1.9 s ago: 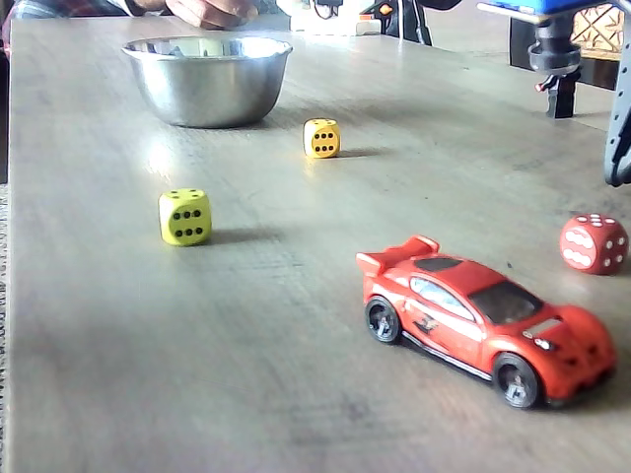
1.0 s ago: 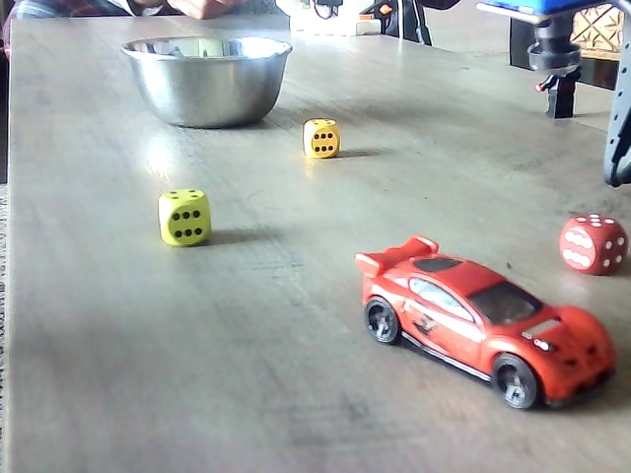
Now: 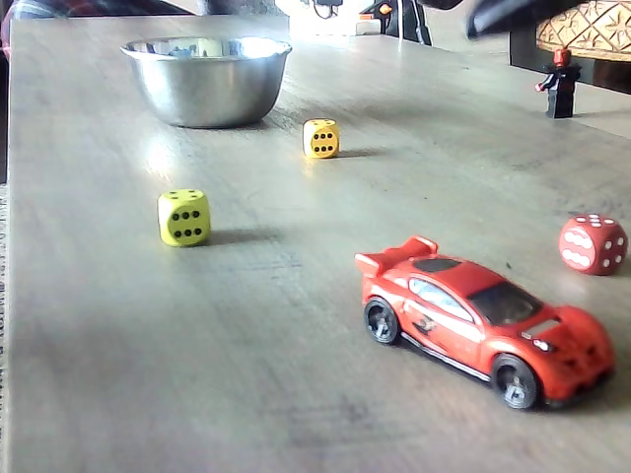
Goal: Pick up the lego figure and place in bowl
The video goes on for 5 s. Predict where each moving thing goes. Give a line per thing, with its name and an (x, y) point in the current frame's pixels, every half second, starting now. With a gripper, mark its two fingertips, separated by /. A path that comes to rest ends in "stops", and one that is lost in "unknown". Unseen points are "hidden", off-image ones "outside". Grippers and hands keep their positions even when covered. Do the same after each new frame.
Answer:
black robot gripper: (475, 33)/(470, 35) outside outside outside outside outside outside outside outside outside (574, 1)/(578, 5)

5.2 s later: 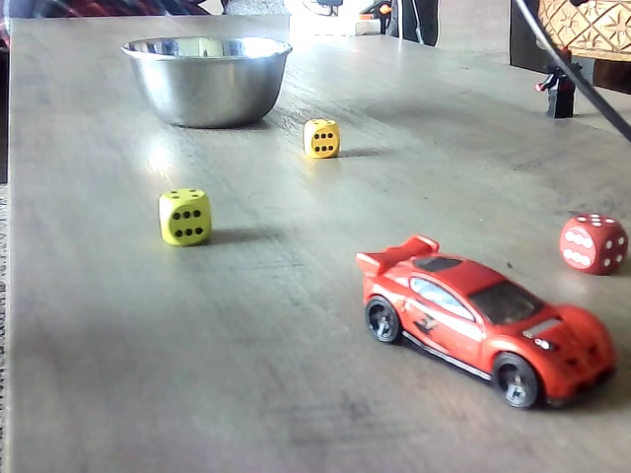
black robot gripper: (574, 1)/(578, 5) (566, 5)/(570, 9) (557, 9)/(561, 14) (548, 14)/(552, 19) (550, 19)/(562, 29) (552, 25)/(572, 40) (553, 26)/(576, 44) (551, 30)/(575, 49) (547, 39)/(570, 58) (545, 51)/(568, 70) (549, 65)/(572, 83)

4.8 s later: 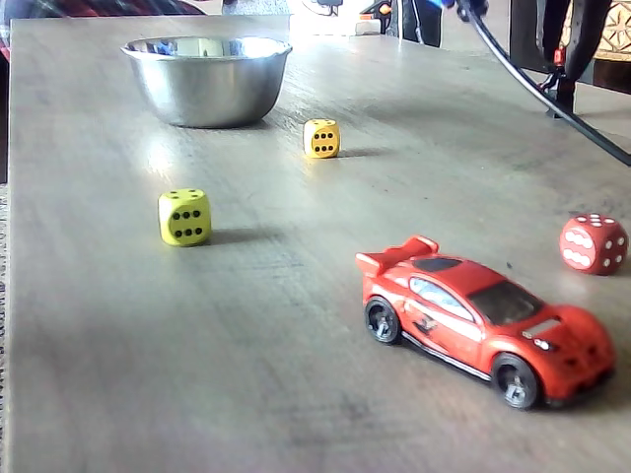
black and red lego figure: (560, 84) (560, 84) (560, 84) (560, 83) (560, 83) (560, 83) (538, 64) (510, 40) (482, 16) hidden hidden
black robot gripper: (548, 62)/(572, 81) (550, 69)/(573, 86) (551, 73)/(575, 91) (555, 77)/(577, 93) (556, 78)/(578, 94) (556, 78)/(578, 94) (534, 59)/(553, 73) (506, 35)/(523, 48) (478, 11)/(492, 23) outside outside

